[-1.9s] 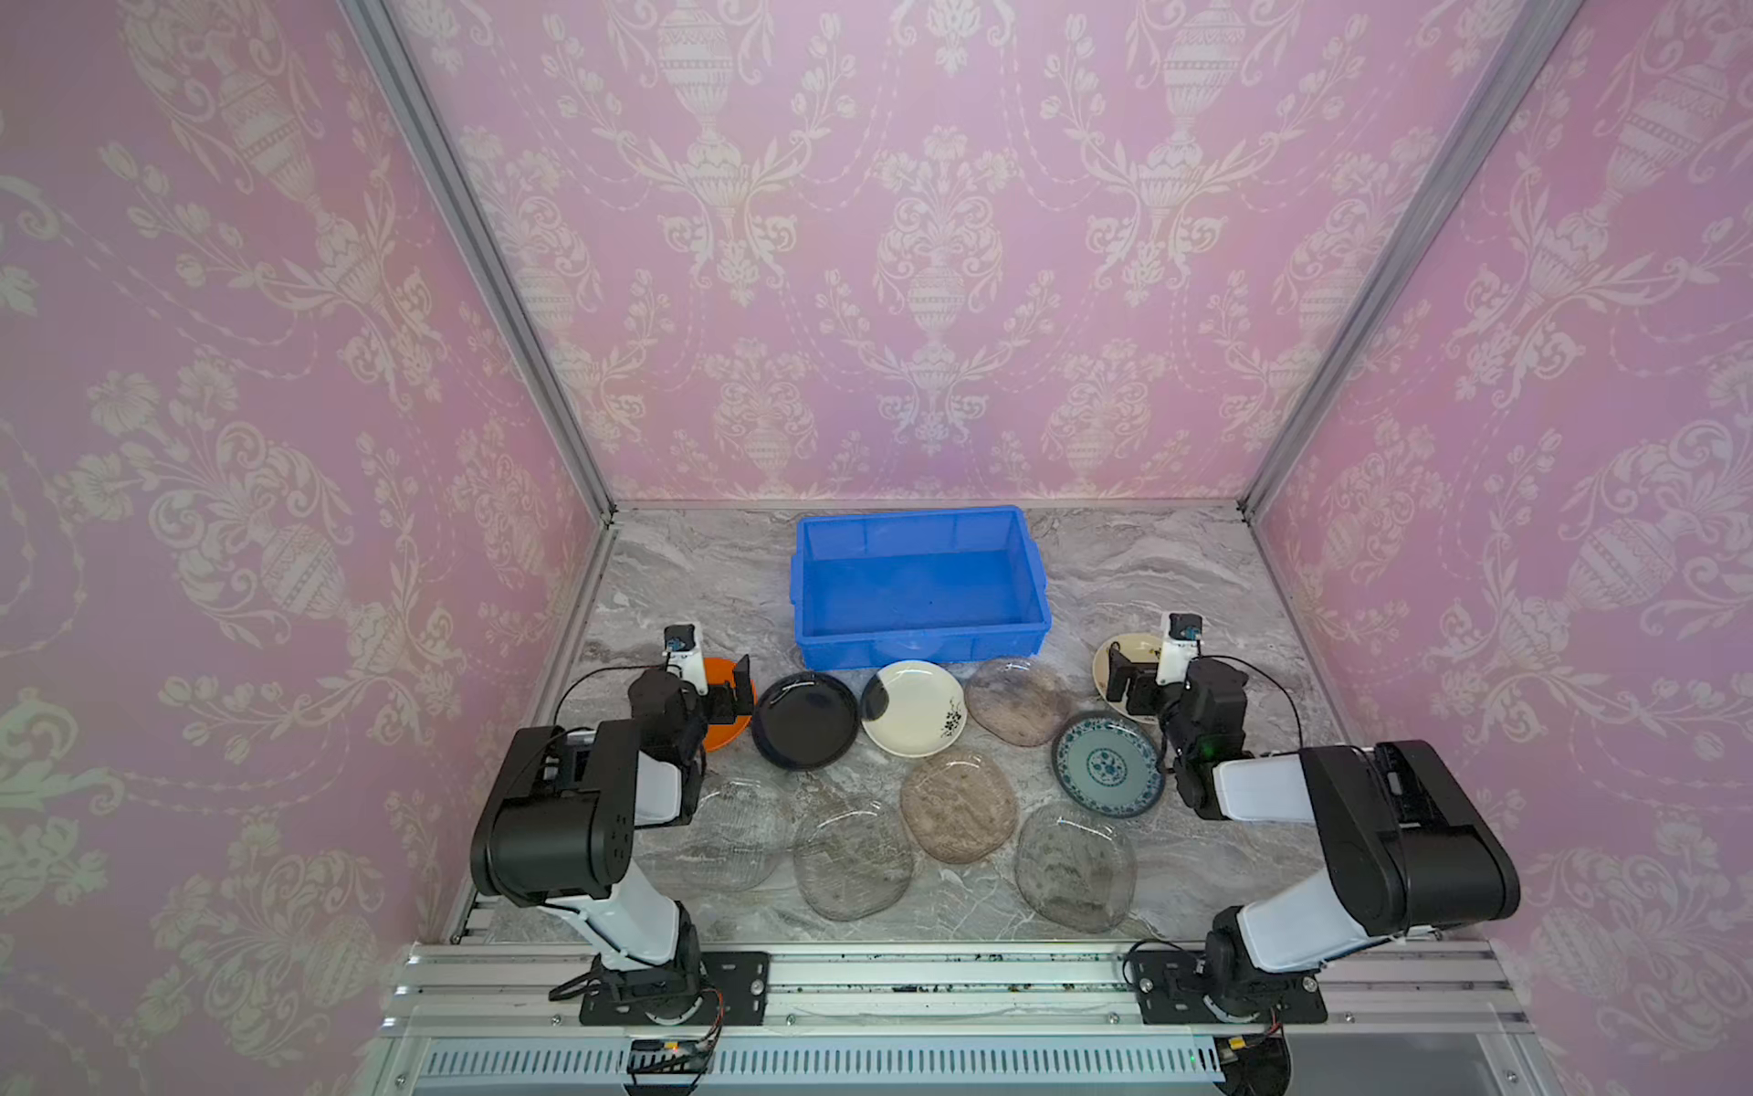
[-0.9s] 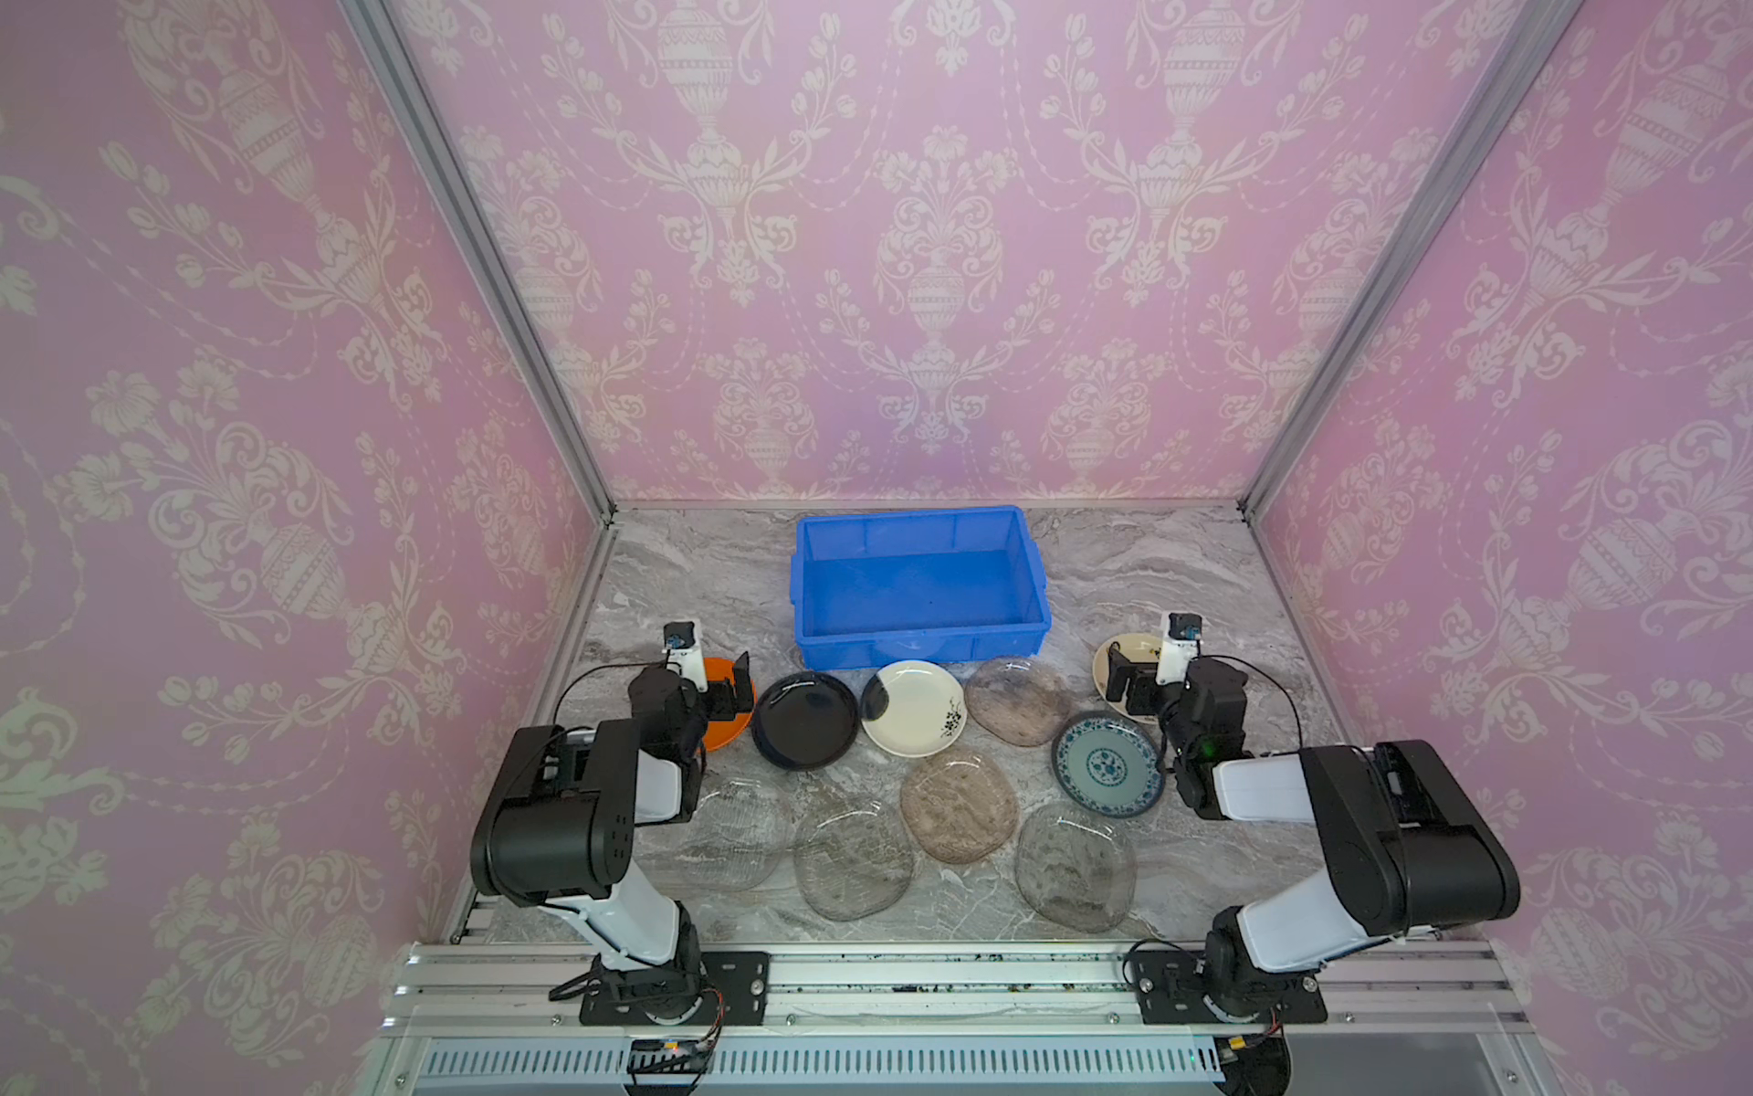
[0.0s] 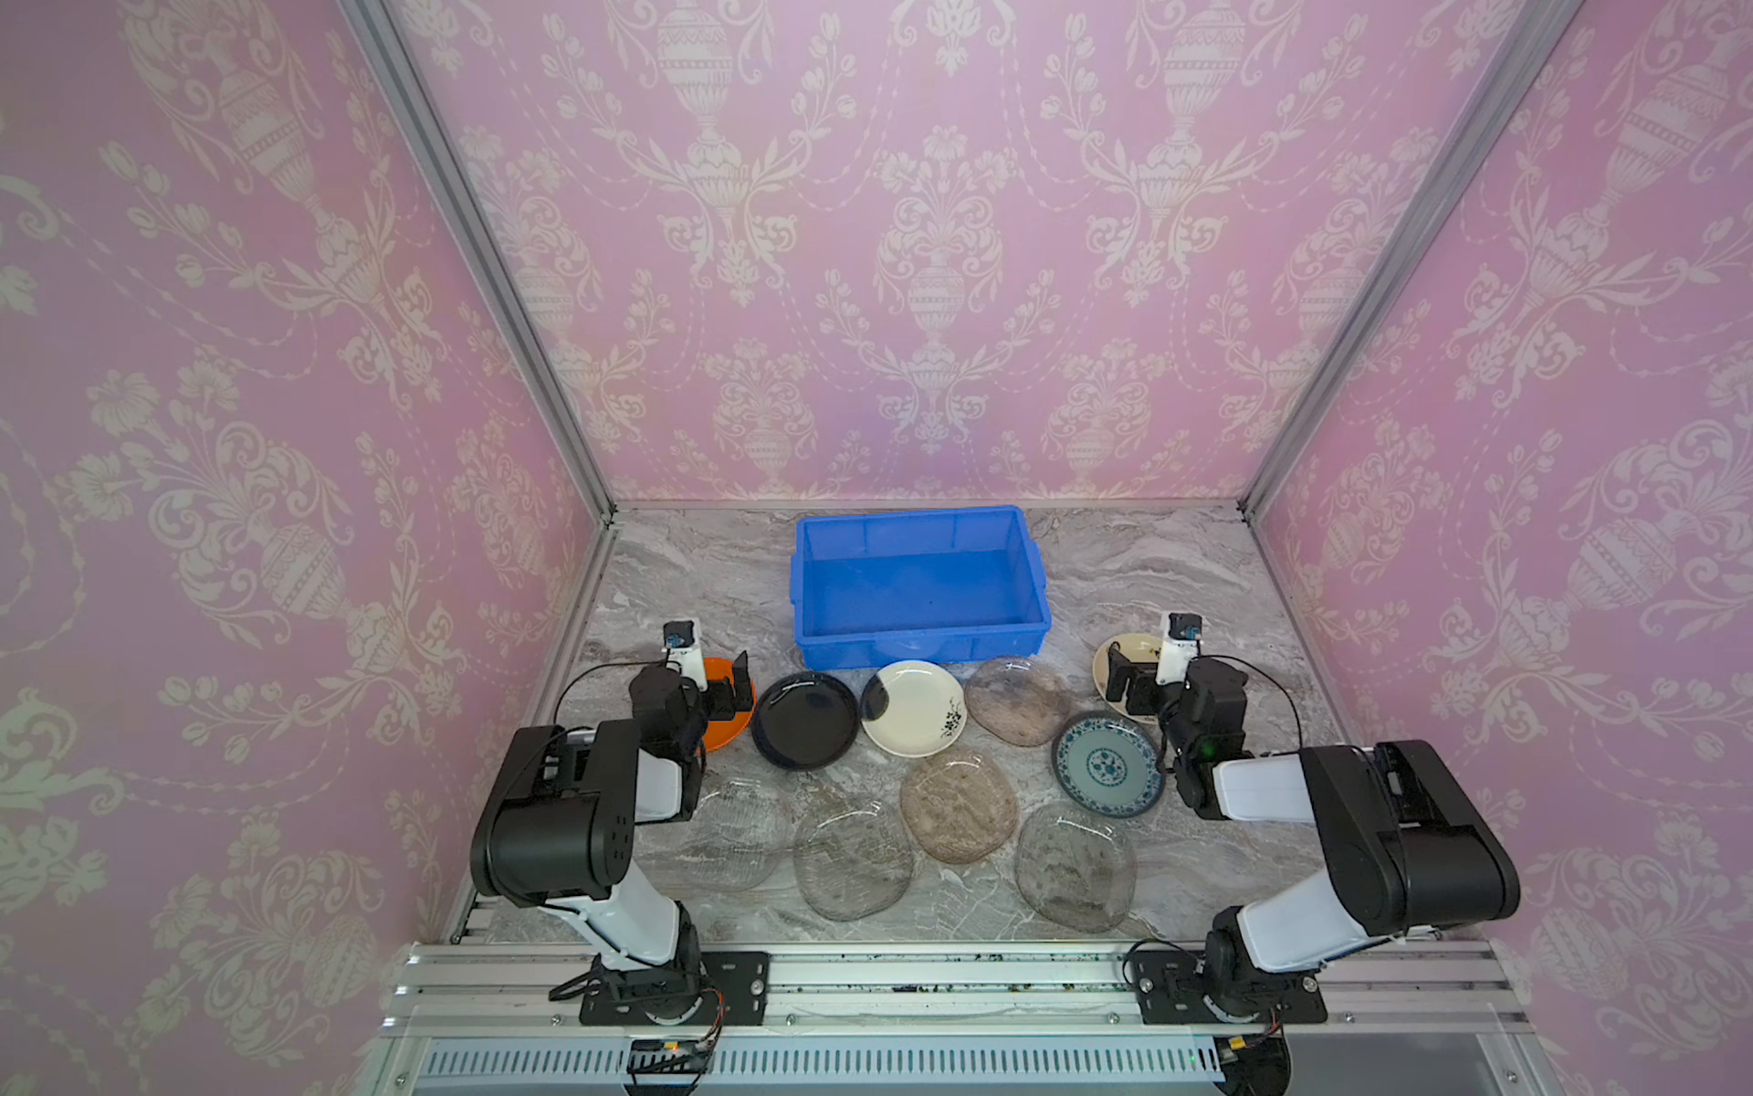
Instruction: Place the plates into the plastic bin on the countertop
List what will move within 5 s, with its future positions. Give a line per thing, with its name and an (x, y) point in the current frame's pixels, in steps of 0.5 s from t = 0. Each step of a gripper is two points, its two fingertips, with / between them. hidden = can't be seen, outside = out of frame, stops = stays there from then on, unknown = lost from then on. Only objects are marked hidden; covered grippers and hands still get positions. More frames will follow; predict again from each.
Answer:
cream patterned plate: (1145, 677) (1145, 677) (1145, 677) (1145, 677) (1145, 677) (1145, 677) (1145, 677) (1143, 674) (1140, 669) (1177, 633) (1122, 556)
robot's left gripper: (681, 657)/(745, 656) (607, 629)/(682, 608) (629, 595)/(695, 564) (696, 605)/(747, 574) (734, 610)/(783, 583) (758, 610)/(805, 586) stops
robot's right gripper: (1113, 650)/(1177, 651) (1132, 613)/(1204, 622) (1147, 627)/(1216, 651) (1167, 690)/(1206, 723) (1175, 712)/(1194, 738) (1171, 703)/(1184, 725) (1171, 697)/(1178, 712) (1172, 698)/(1177, 708) (1175, 702)/(1175, 704) (1215, 675)/(1216, 676) (1173, 579)/(1175, 580)

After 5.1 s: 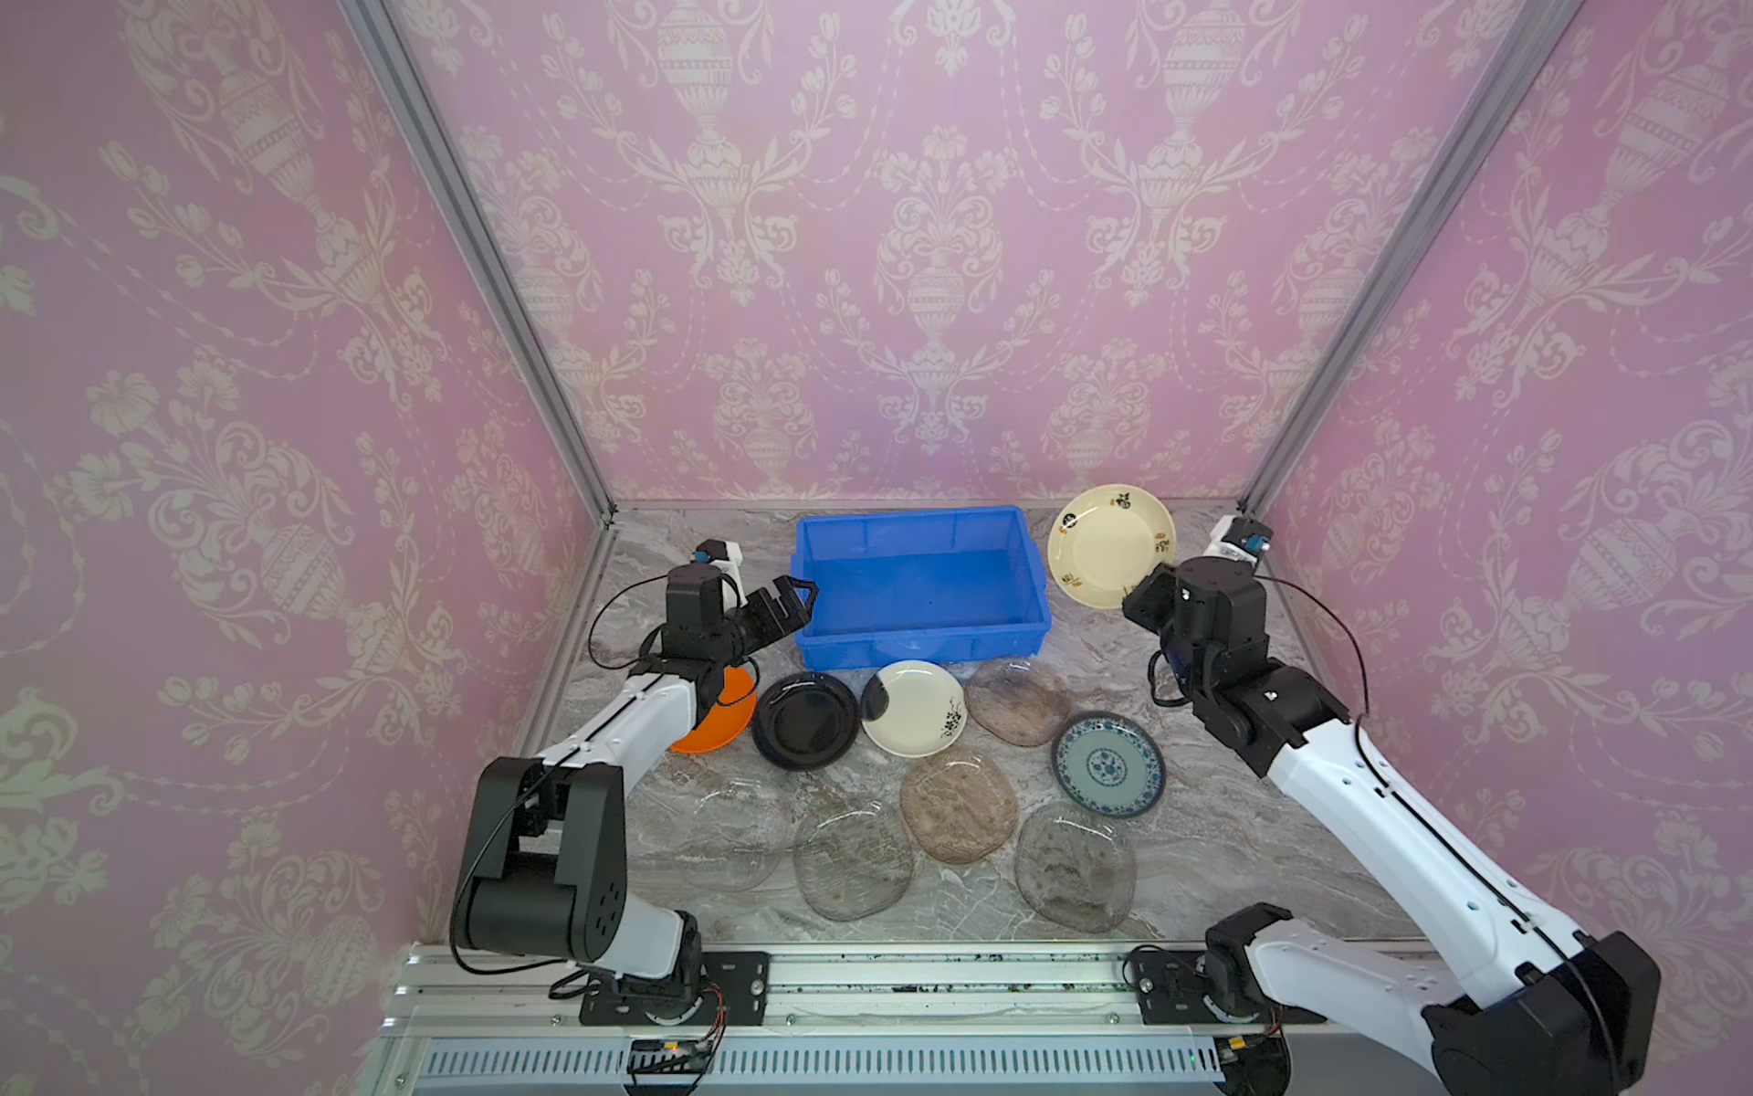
cream patterned plate: (1112, 545) (964, 479) (876, 567) (860, 575) (852, 583) (854, 594) stops
robot's left gripper: (769, 613)/(815, 588) (767, 604)/(814, 578) (759, 609)/(809, 584) (757, 613)/(808, 588) (756, 620)/(808, 595) (756, 621)/(808, 596) (751, 622)/(803, 597) (746, 637)/(801, 612) (710, 678)/(765, 650) (684, 707)/(725, 670) (707, 723)/(750, 689)
robot's right gripper: (1160, 566)/(1162, 567) (1013, 486)/(1015, 486) (923, 564)/(924, 565) (898, 585)/(899, 585) (892, 582)/(893, 583) (886, 586)/(899, 590) (889, 585)/(906, 589) (909, 557)/(935, 560) (951, 644)/(975, 644) (938, 646)/(960, 646) (929, 699)/(948, 696)

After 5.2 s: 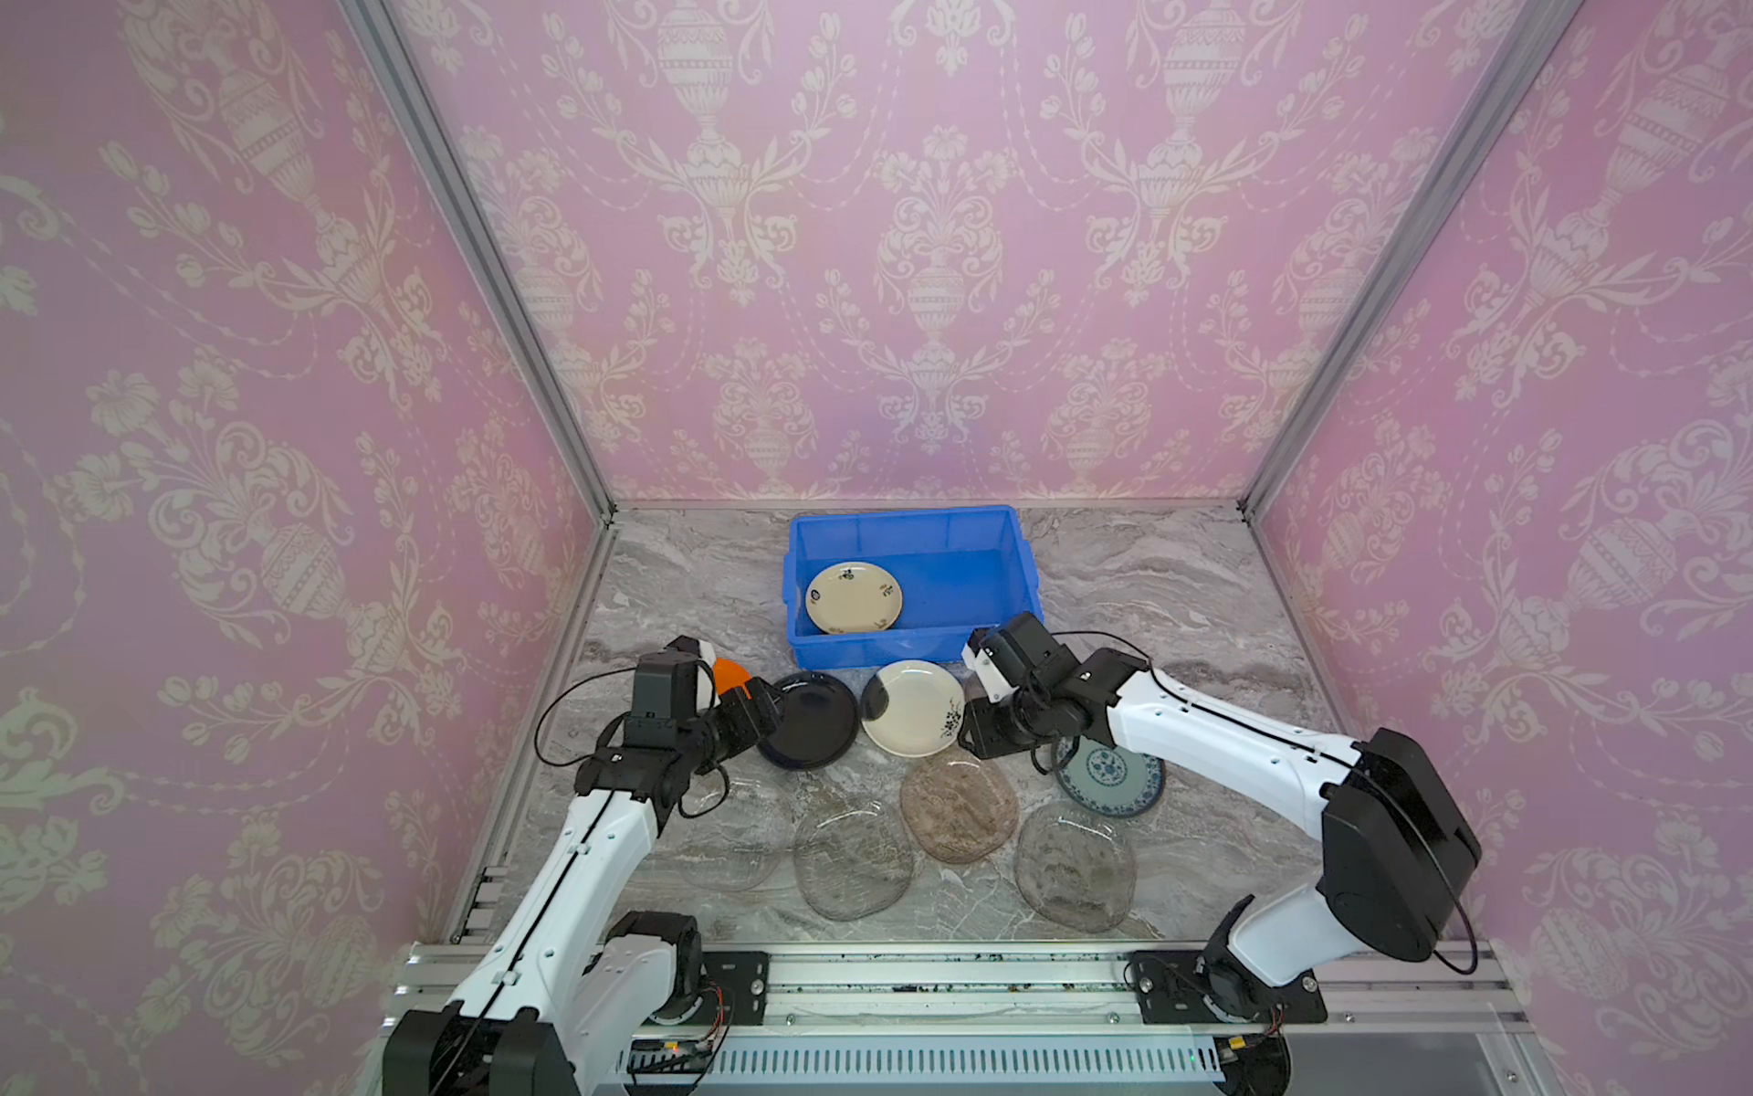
pinkish translucent plate: (1019, 701) (1019, 701) (1019, 701) (1018, 700) (1025, 691) (1038, 665) (1016, 643) (976, 635) (959, 619) (975, 589) (981, 551)
robot's left gripper: (740, 726)/(786, 699) (787, 694)/(834, 675) (826, 655)/(872, 641) (834, 654)/(879, 640) (835, 655)/(880, 641) (843, 638)/(888, 625) (887, 623)/(928, 615) (895, 616)/(933, 609) (916, 610)/(926, 608) (935, 572)/(940, 571) (935, 532)/(940, 530)
robot's right gripper: (961, 740)/(984, 735) (1034, 712)/(1058, 718) (1063, 678)/(1083, 685) (1059, 692)/(1071, 697) (1067, 686)/(1068, 686) (1104, 670)/(1105, 670) (1068, 635)/(1069, 635) (1031, 624)/(1032, 625) (1010, 611)/(1011, 611) (1008, 589)/(1032, 594) (1044, 570)/(1069, 579)

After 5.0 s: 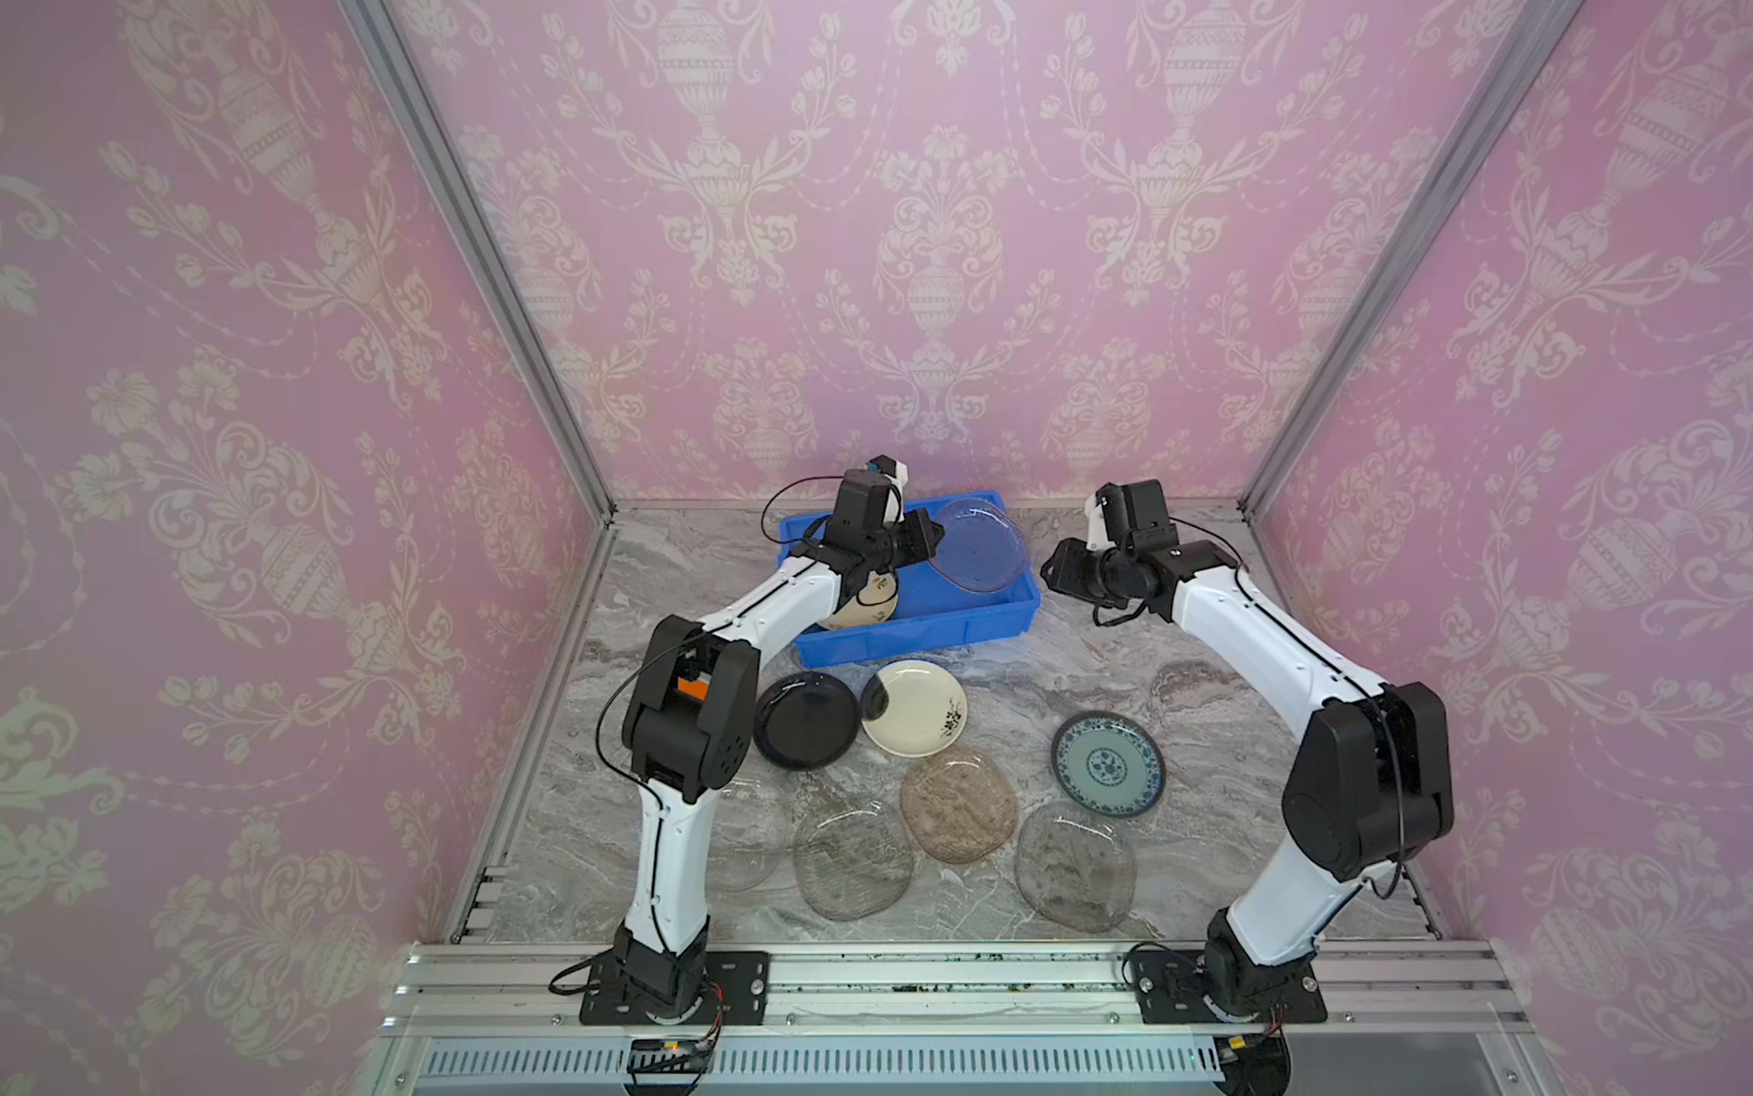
pinkish translucent plate: (981, 551) (958, 555) (950, 562) (948, 566) (946, 571) (947, 576) (950, 581) stops
robot's left gripper: (935, 532)/(940, 530) (915, 546)/(920, 544) (915, 549)/(922, 545) (911, 562)/(917, 559) (900, 572)/(909, 566) (894, 578)/(919, 559) (882, 559)/(931, 532) (862, 578)/(916, 556) (837, 650)/(894, 637) (831, 716)/(887, 705) (842, 713)/(896, 702)
robot's right gripper: (1044, 570)/(1069, 579) (1040, 563)/(1064, 572) (1028, 561)/(1052, 570) (1022, 574)/(1045, 583) (1012, 578)/(1036, 586) (1014, 585)/(1037, 591) (1013, 609)/(1035, 613) (1033, 580)/(1063, 586) (1022, 718)/(1044, 714) (995, 788)/(1017, 781) (993, 793)/(1008, 788)

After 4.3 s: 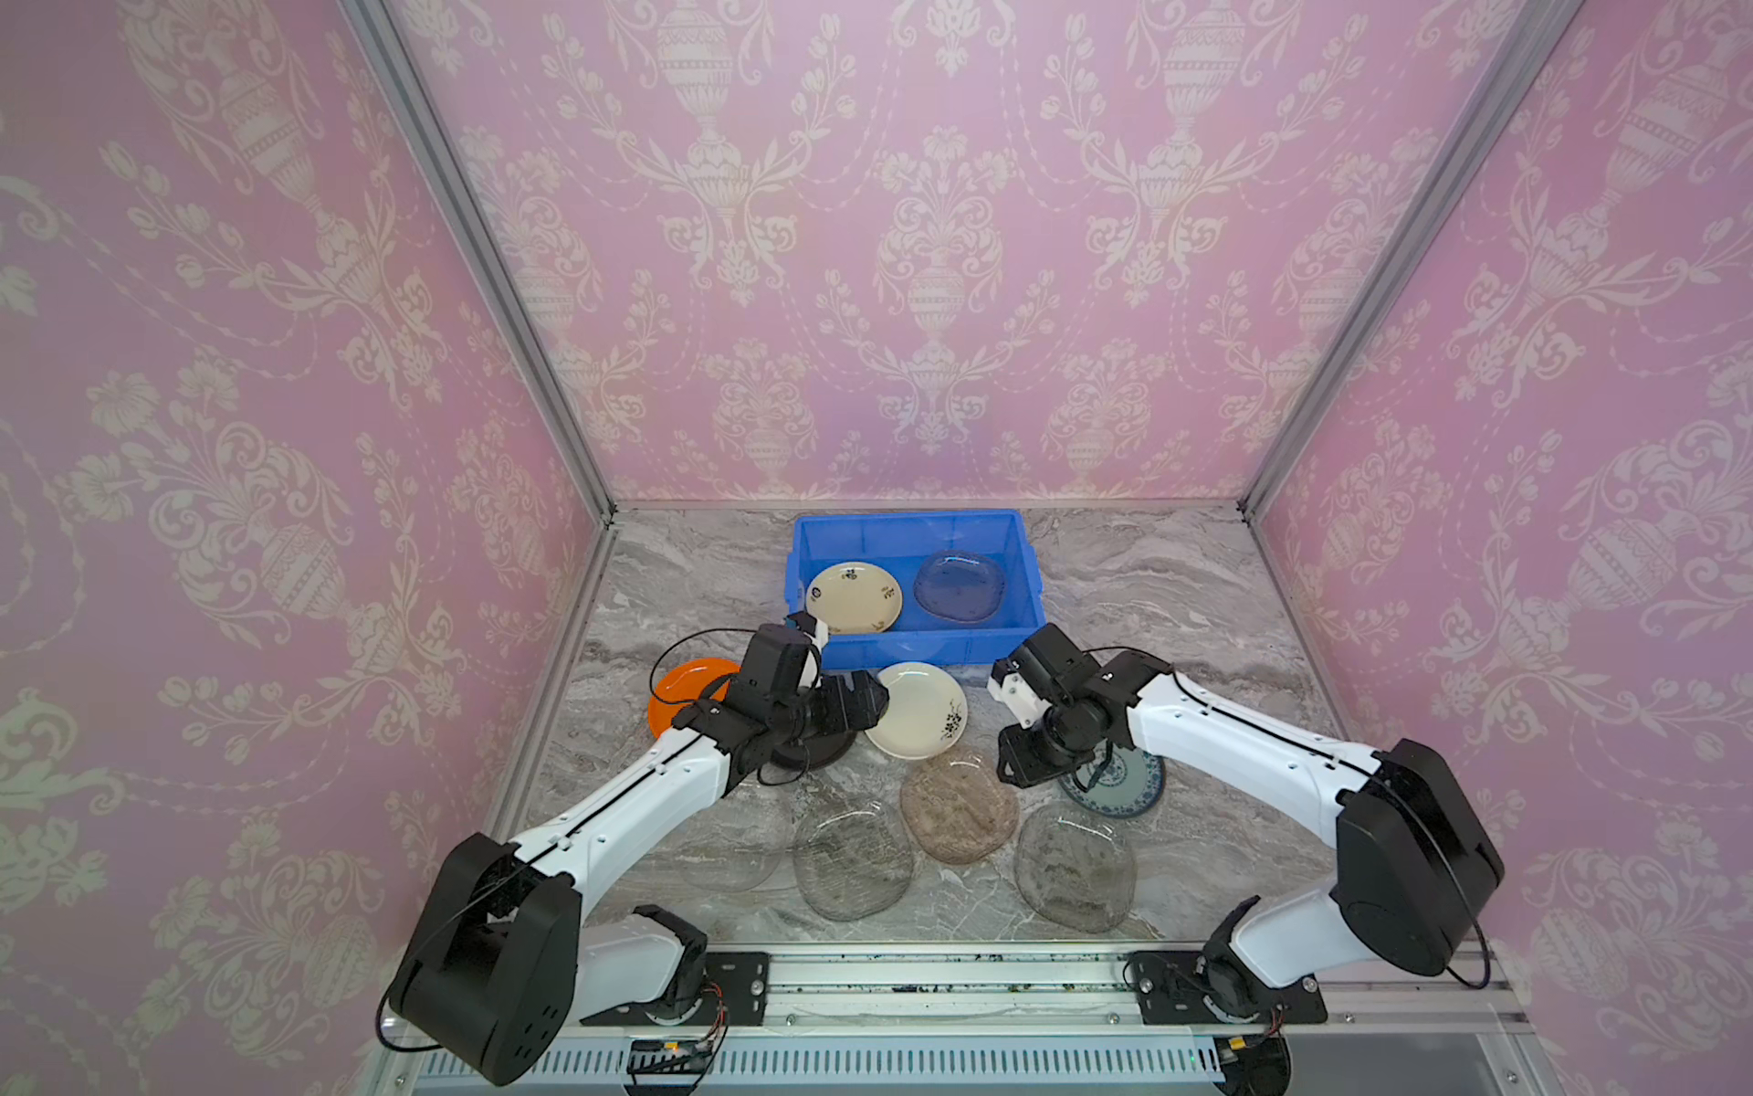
pinkish translucent plate: (959, 806) (959, 806) (959, 806) (968, 782) (979, 741) (981, 668) (973, 653) (976, 640) (991, 581) (981, 545) (967, 564)
robot's left gripper: (830, 708)/(887, 696) (836, 714)/(891, 704) (845, 715)/(899, 705) (860, 681)/(913, 672) (869, 675)/(921, 668) (898, 669)/(933, 663) (918, 657)/(933, 654) (932, 641)/(933, 641) (956, 577)/(958, 576) (941, 541)/(943, 540) (928, 553)/(930, 552)
robot's right gripper: (1001, 776)/(1022, 768) (991, 792)/(1012, 785) (996, 790)/(1006, 787) (1002, 783)/(1003, 783) (1036, 727)/(1036, 727) (1031, 664)/(1032, 664) (1022, 656)/(1023, 656) (1024, 648)/(1025, 648) (1023, 616)/(1056, 623) (1056, 595)/(1091, 605) (1060, 607)/(1095, 618)

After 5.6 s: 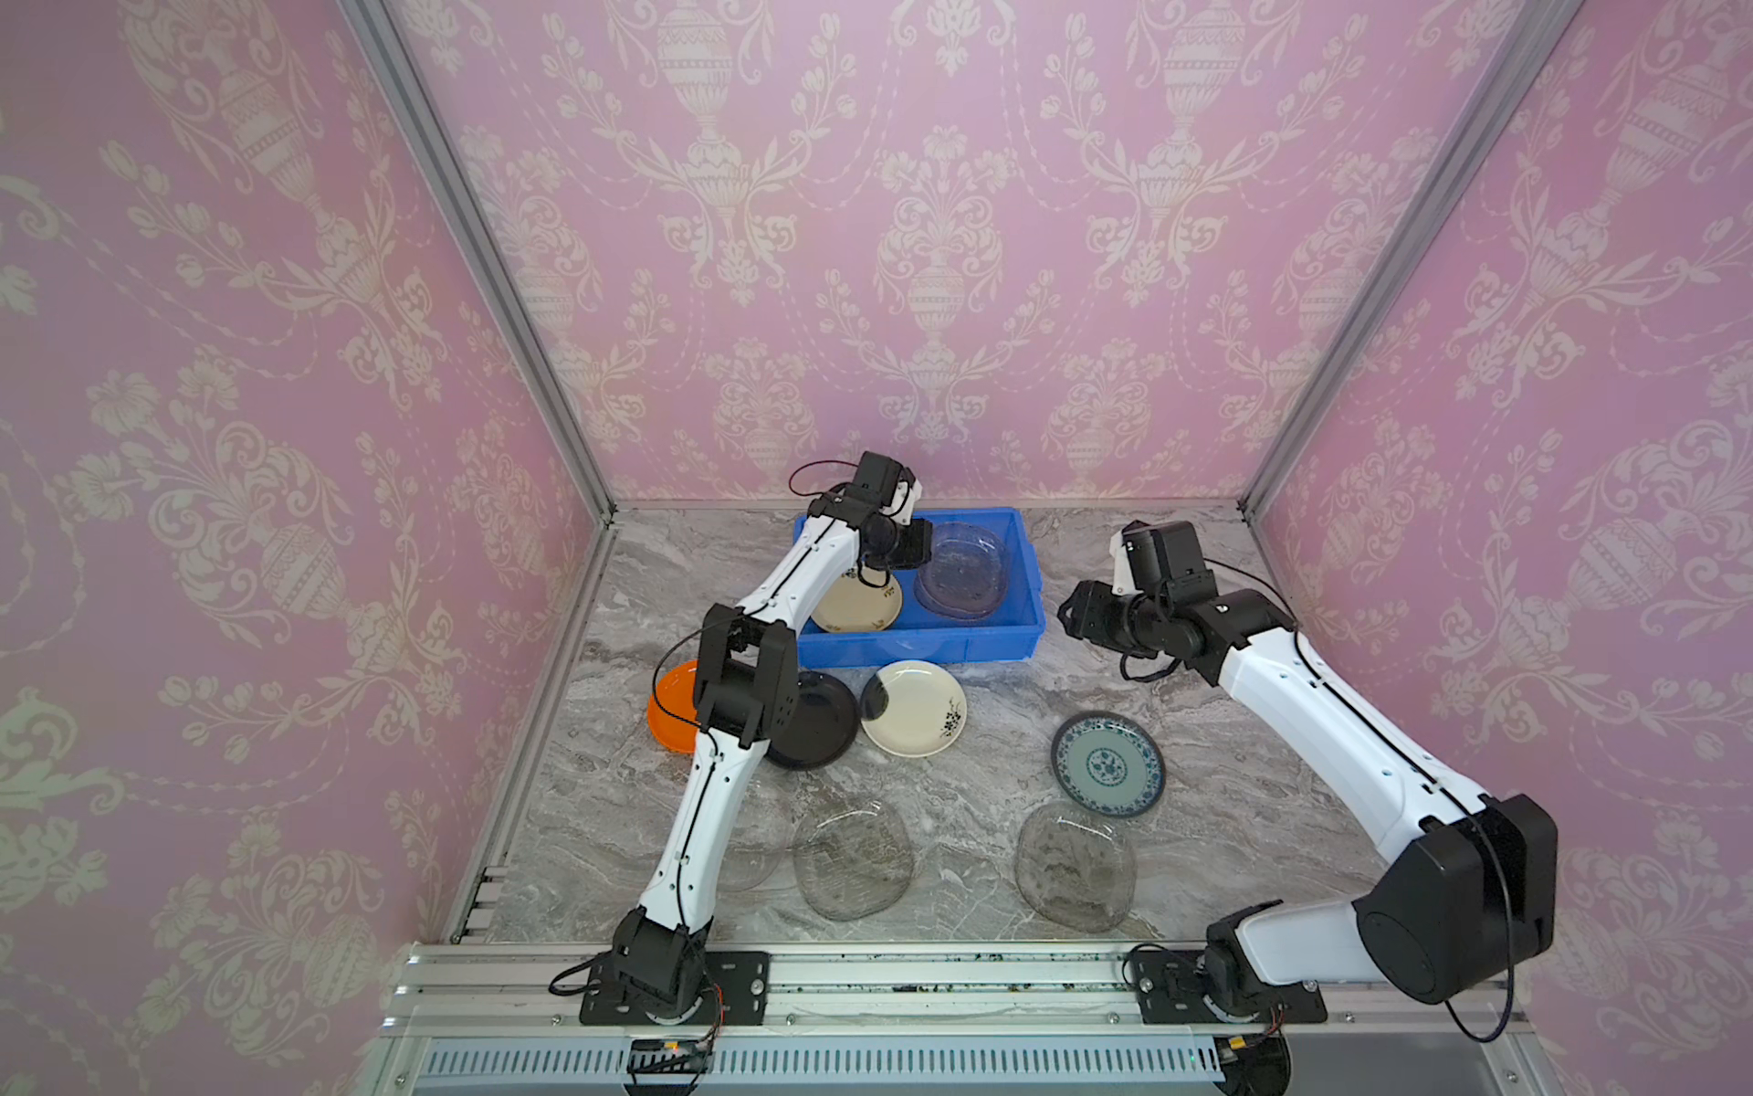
grey translucent plate: (1074, 866) (1074, 866) (1074, 866) (1074, 866) (1074, 866) (1074, 866) (1074, 866) (1074, 866) (1061, 852) (1037, 810) (1019, 775)
robot's left gripper: (926, 556)/(927, 556) (917, 570)/(937, 569) (917, 568)/(938, 567) (918, 578)/(937, 575) (909, 551)/(951, 548) (928, 619)/(976, 628) (955, 723)/(1001, 737) (959, 727)/(1004, 739) (960, 730)/(1004, 742) (962, 722)/(1005, 734) (955, 709)/(989, 718)
robot's right gripper: (1061, 612)/(1095, 623) (1060, 616)/(1094, 627) (1059, 618)/(1093, 629) (1058, 631)/(1092, 642) (1079, 691)/(1112, 700) (1117, 781)/(1149, 791) (1132, 864)/(1158, 880) (1116, 870)/(1136, 883) (1114, 868)/(1115, 869) (1092, 813)/(1093, 814) (1071, 765)/(1072, 765)

